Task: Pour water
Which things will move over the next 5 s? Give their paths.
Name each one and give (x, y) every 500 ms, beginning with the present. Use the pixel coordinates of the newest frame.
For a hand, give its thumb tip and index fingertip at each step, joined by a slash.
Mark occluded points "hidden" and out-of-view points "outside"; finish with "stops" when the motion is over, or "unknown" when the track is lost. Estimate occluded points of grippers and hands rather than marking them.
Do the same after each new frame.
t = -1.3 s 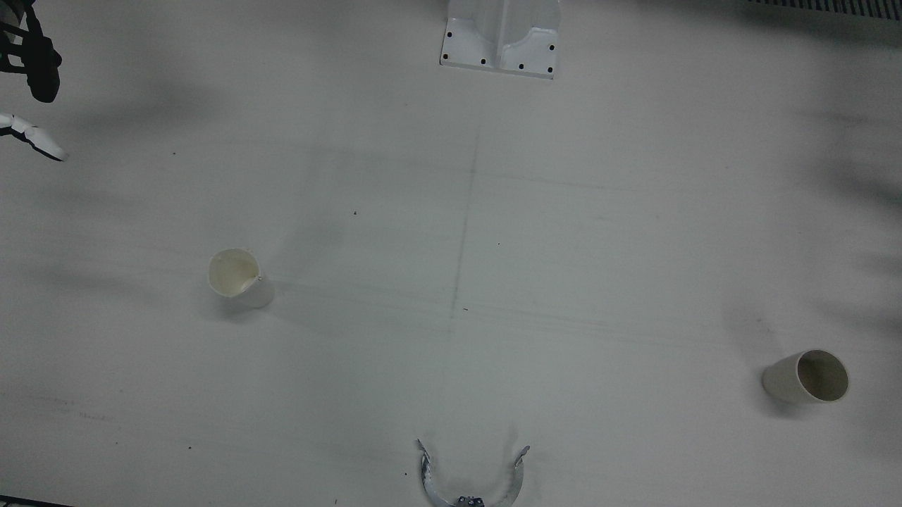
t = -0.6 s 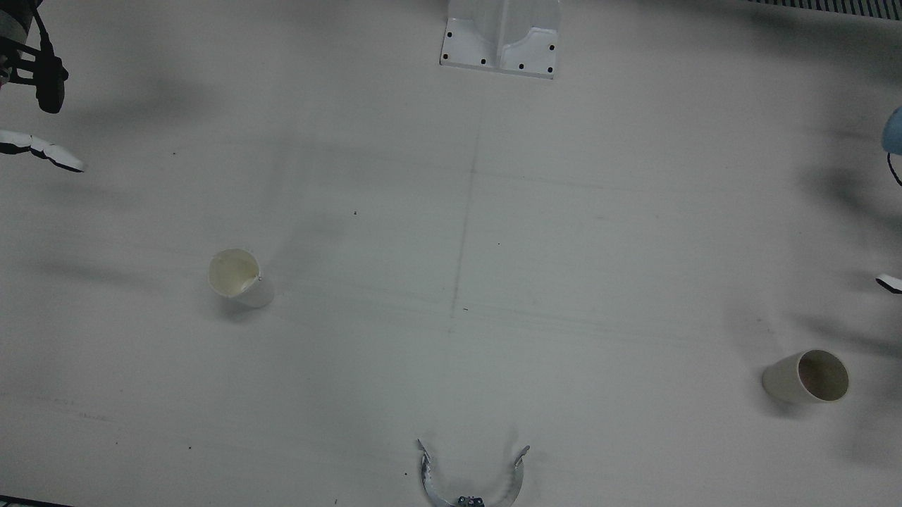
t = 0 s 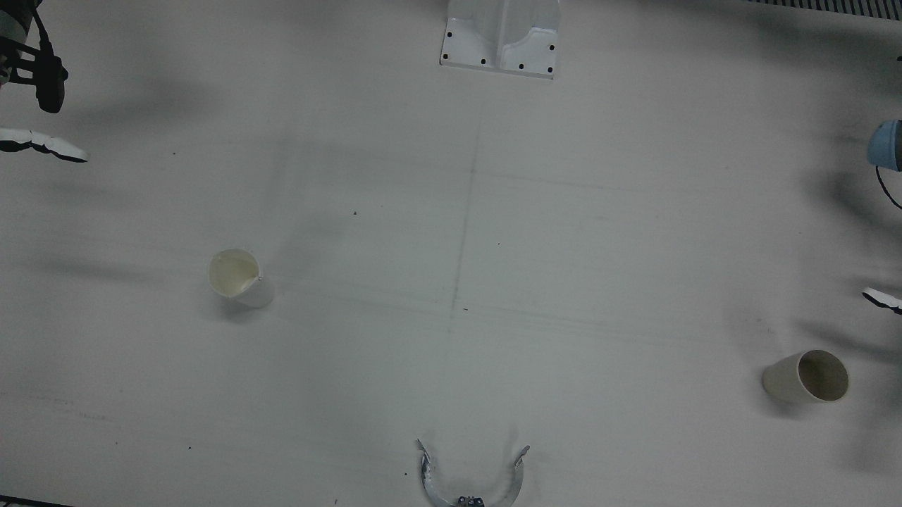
grey-beige cup: (806, 377) (807, 377) (807, 377) (807, 377) (805, 376) (802, 375) (801, 373) (801, 372) (808, 369) (809, 357) (807, 343)
left robot hand: (89, 158)/(0, 282) (89, 158)/(0, 282) (89, 158)/(0, 282) (89, 158)/(0, 282) (92, 158)/(0, 284) (95, 159)/(0, 286) (97, 158)/(0, 289) (100, 156)/(0, 291) (102, 156)/(0, 295) (121, 168)/(11, 306) (146, 183)/(27, 320)
right robot hand: (863, 292)/(901, 437) (839, 301)/(883, 448) (816, 311)/(864, 460) (794, 320)/(845, 469) (782, 320)/(825, 463) (771, 321)/(806, 457) (768, 330)/(789, 433) (764, 339)/(773, 408) (772, 348)/(777, 387) (774, 339)/(778, 370) (773, 323)/(777, 354)

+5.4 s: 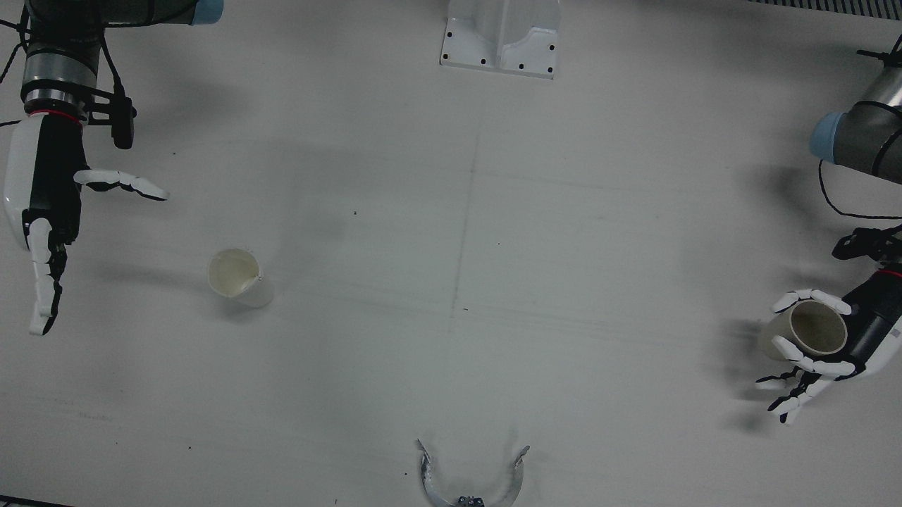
white paper cup: (240, 279) (240, 279) (240, 279) (240, 279) (240, 278) (241, 276) (242, 276) (240, 273) (235, 264) (240, 246) (256, 219)
grey-beige cup: (805, 330) (807, 329) (810, 328) (814, 327) (816, 327) (817, 328) (817, 328) (814, 328) (804, 328) (728, 306) (579, 261)
left robot hand: (168, 197)/(41, 332) (218, 214)/(122, 334) (251, 227)/(176, 337) (250, 233)/(181, 341) (259, 239)/(195, 344) (273, 245)/(214, 346) (275, 250)/(230, 336) (273, 252)/(233, 329) (271, 246)/(220, 332) (280, 233)/(225, 321) (300, 210)/(249, 294)
right robot hand: (772, 308)/(775, 339) (776, 308)/(777, 339) (779, 307)/(779, 338) (783, 306)/(784, 337) (785, 306)/(787, 337) (787, 307)/(789, 338) (788, 307)/(789, 338) (784, 307)/(785, 338) (775, 307)/(775, 337) (705, 283)/(696, 312) (570, 234)/(543, 260)

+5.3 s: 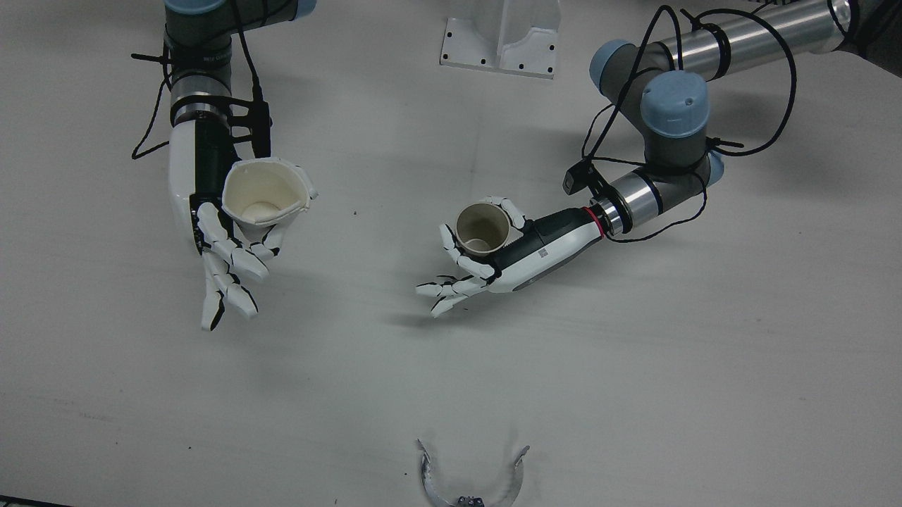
white paper cup: (266, 201) (315, 190) (363, 179) (366, 172) (299, 171) (233, 171) (173, 170) (128, 168) (102, 169) stops
grey-beige cup: (482, 231) (473, 219) (464, 206) (496, 216) (591, 260) (686, 304) (772, 338) (839, 351) (876, 360) stops
left robot hand: (313, 196)/(265, 276) (347, 179)/(340, 262) (381, 162)/(415, 249) (381, 155)/(422, 243) (327, 161)/(324, 249) (274, 167)/(226, 255) (221, 173)/(147, 258) (168, 179)/(107, 255) (139, 183)/(85, 255) stops
right robot hand: (482, 201)/(444, 227) (476, 190)/(437, 221) (470, 179)/(430, 216) (499, 190)/(463, 230) (581, 235)/(556, 272) (663, 280)/(650, 315) (740, 316)/(737, 349) (806, 330)/(813, 365) (844, 332)/(862, 387) (843, 318)/(875, 417) (842, 304)/(888, 447)

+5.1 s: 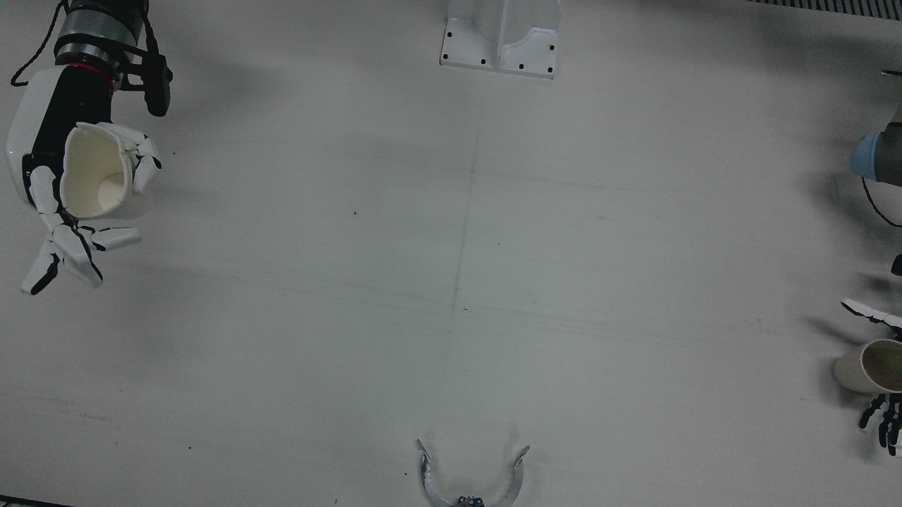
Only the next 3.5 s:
white paper cup: (104, 173) (80, 170) (79, 189) (82, 214) (85, 239) (108, 262) (137, 285) (166, 308)
left robot hand: (141, 190)/(87, 262) (119, 187)/(59, 258) (115, 204)/(66, 268) (115, 226)/(80, 281) (114, 248)/(95, 294) (109, 239)/(101, 304) (103, 220)/(104, 312) (97, 201)/(107, 321)
right robot hand: (841, 301)/(891, 452) (859, 314)/(900, 460) outside outside outside outside outside outside

